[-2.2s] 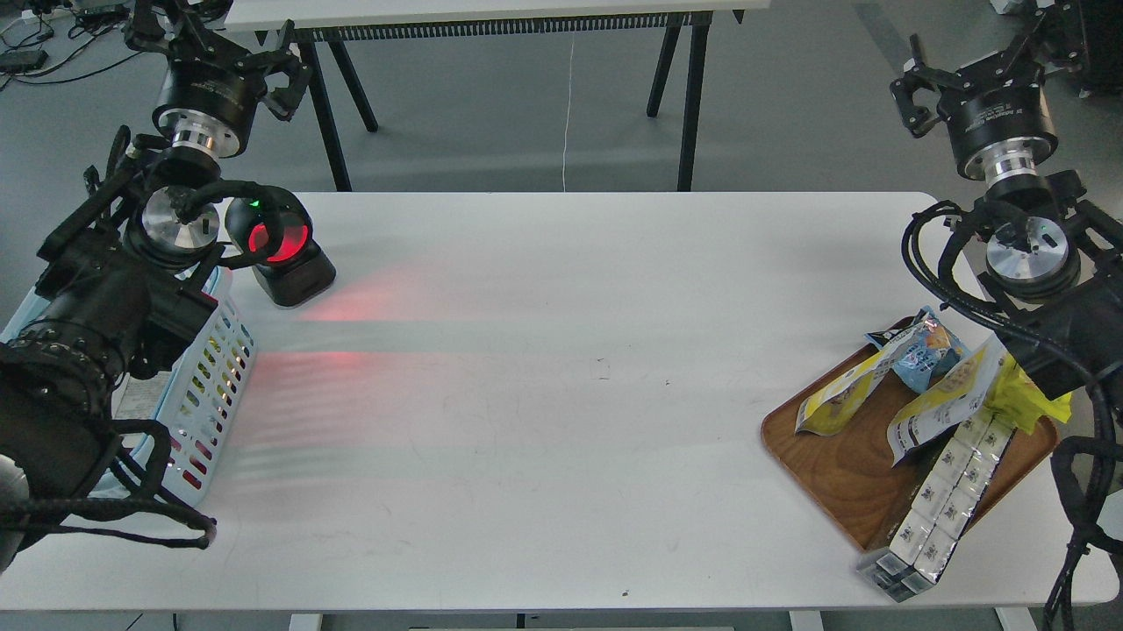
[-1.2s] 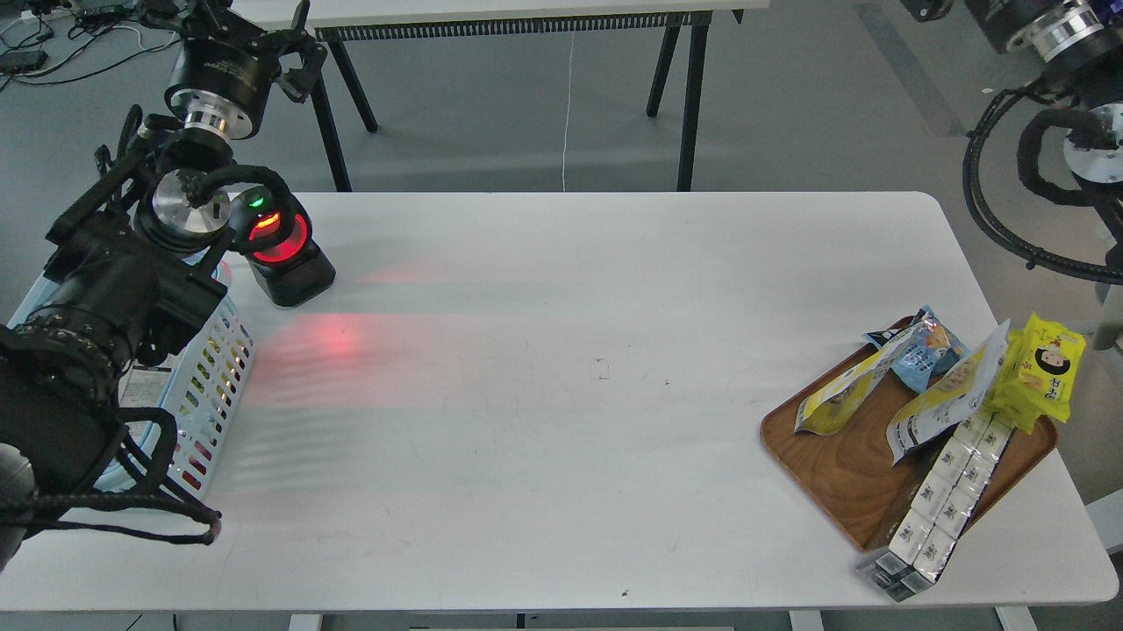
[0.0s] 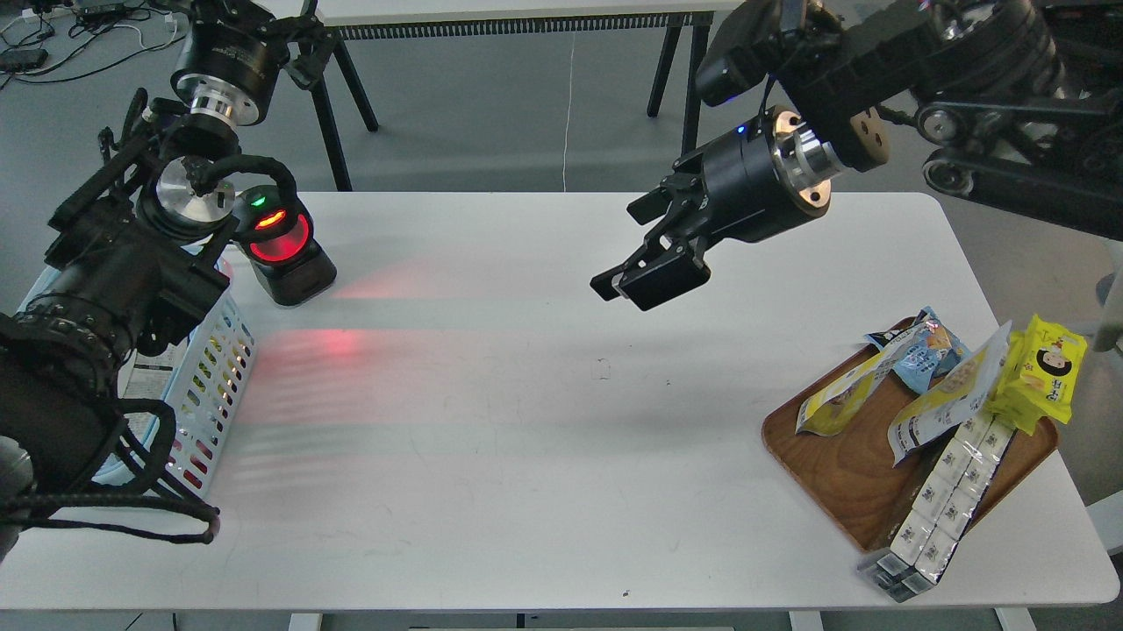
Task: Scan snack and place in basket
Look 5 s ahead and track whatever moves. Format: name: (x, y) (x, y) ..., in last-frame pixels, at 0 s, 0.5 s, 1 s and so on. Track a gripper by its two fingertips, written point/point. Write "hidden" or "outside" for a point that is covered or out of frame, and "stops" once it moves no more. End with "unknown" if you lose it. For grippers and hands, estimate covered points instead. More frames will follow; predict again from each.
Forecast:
yellow and white snack pouch: (854, 384) (854, 384) (854, 384) (854, 384) (853, 384) (840, 372) (794, 315) (672, 276) (561, 275) (538, 291) (535, 302)
robot's right gripper: (599, 281)/(632, 211) (701, 374)/(695, 281) (808, 422)/(799, 336) (856, 423)/(859, 347) (867, 376)/(872, 340) (865, 356)/(865, 356) (831, 279)/(831, 279) (700, 246)/(700, 246) (582, 242)/(582, 242) (541, 277)/(541, 277) (556, 277)/(556, 277)

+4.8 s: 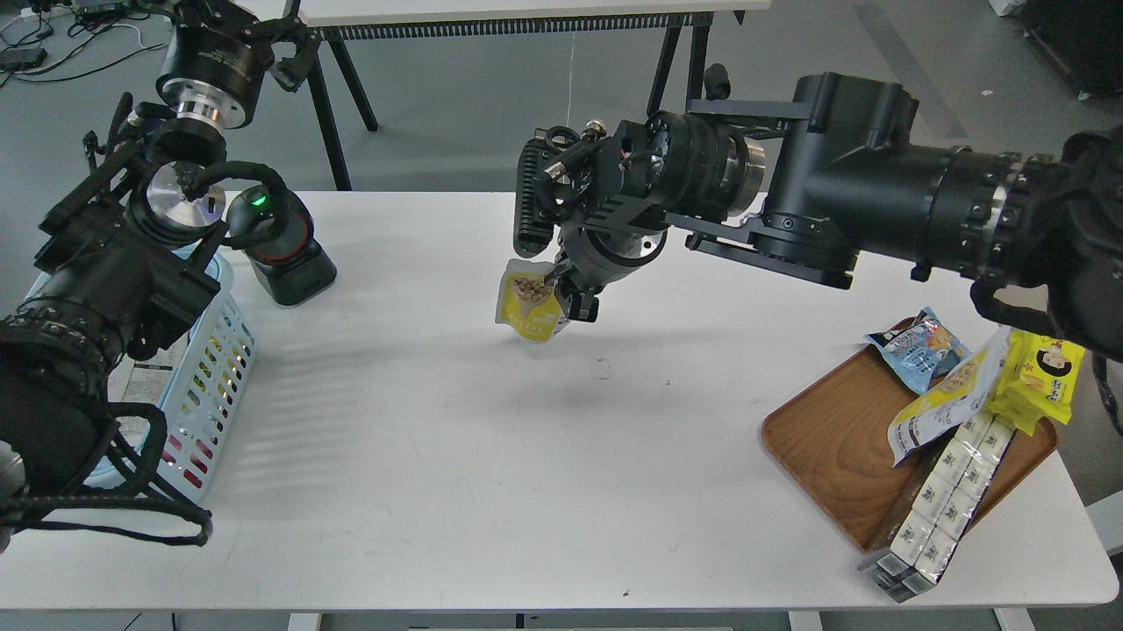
yellow and white snack pouch: (533, 300) (539, 307) (556, 319) stops
robot's left gripper: outside outside outside outside outside outside outside (637, 33)/(575, 46) (627, 233)/(587, 169) (568, 299)/(548, 243) (562, 297)/(553, 275)
robot's right gripper: (554, 273)/(554, 273) (557, 280)/(557, 280) (557, 283)/(557, 276) (530, 306)/(531, 238) (544, 166)/(585, 96) (685, 54)/(733, 67) outside outside (1058, 36)/(954, 78) (1049, 20)/(944, 64) (1050, 17)/(944, 59)

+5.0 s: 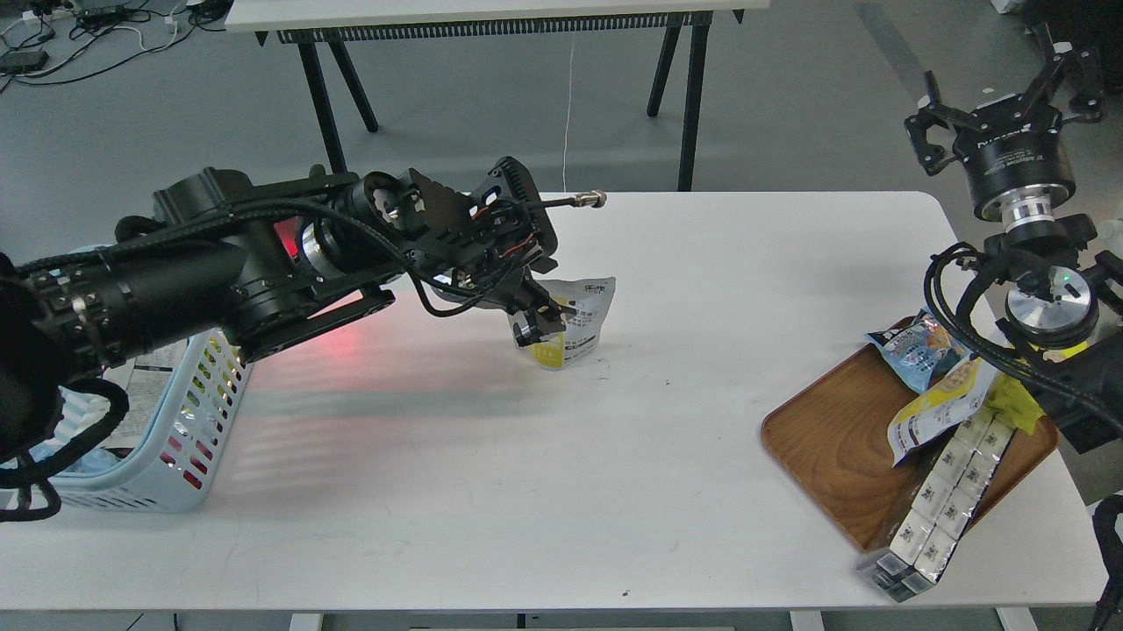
yellow and white snack pouch: (556, 319) (558, 316) (559, 313) (509, 281) (423, 247) (362, 247) (344, 244) (357, 247) (374, 250) (374, 247) (364, 239)
robot's left gripper: (563, 297)/(554, 274) (555, 289)/(553, 284) (558, 287)/(558, 287) (527, 222)/(527, 222) (402, 209)/(402, 209) (345, 221)/(345, 221) (327, 213)/(327, 213) (336, 215)/(336, 215) (359, 220)/(359, 220) stops
robot's right gripper: (1049, 18)/(943, 60) (1053, 17)/(946, 58) (1069, 10)/(959, 52) (1074, 7)/(964, 48) outside/(964, 39) outside/(965, 39) outside/(963, 39) outside/(965, 39) outside/(970, 33) outside/(972, 17) outside

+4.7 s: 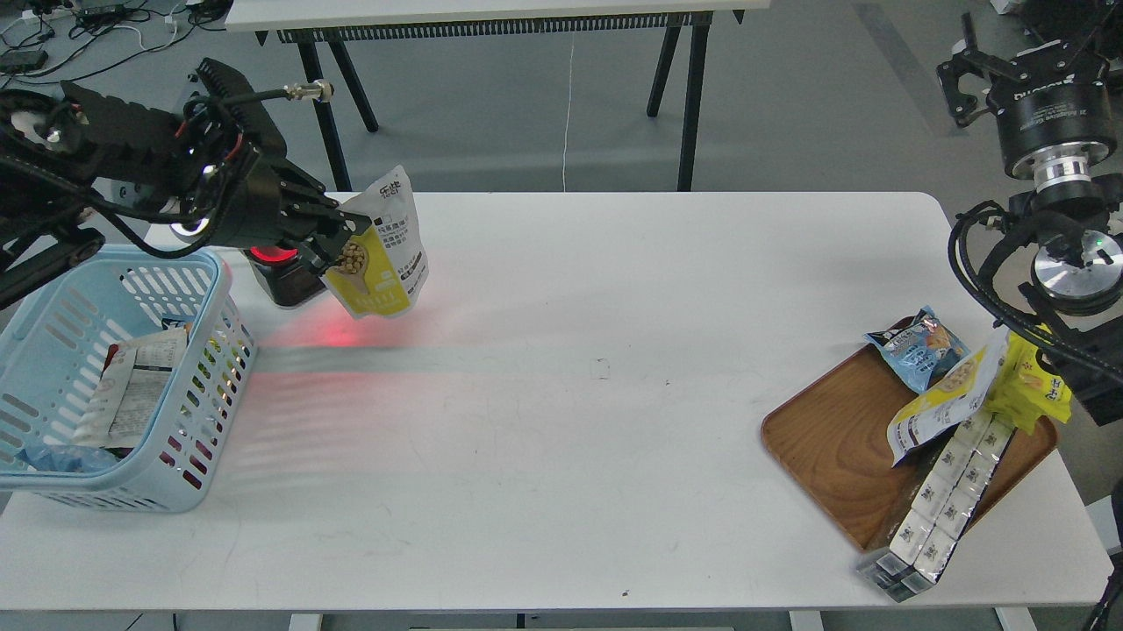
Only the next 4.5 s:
yellow and white snack pouch: (377, 247) (352, 231) (309, 183) (221, 219) (132, 256) (84, 304) (89, 350) (74, 361) stops
robot's left gripper: (360, 216)/(360, 216) (354, 215)/(354, 215) (264, 142)/(264, 142) (46, 136)/(46, 136) (23, 247)/(23, 247) (41, 255)/(36, 252) (87, 193)/(16, 169) outside outside outside
robot's right gripper: outside/(980, 2) outside outside outside outside outside outside outside outside outside/(966, 6)

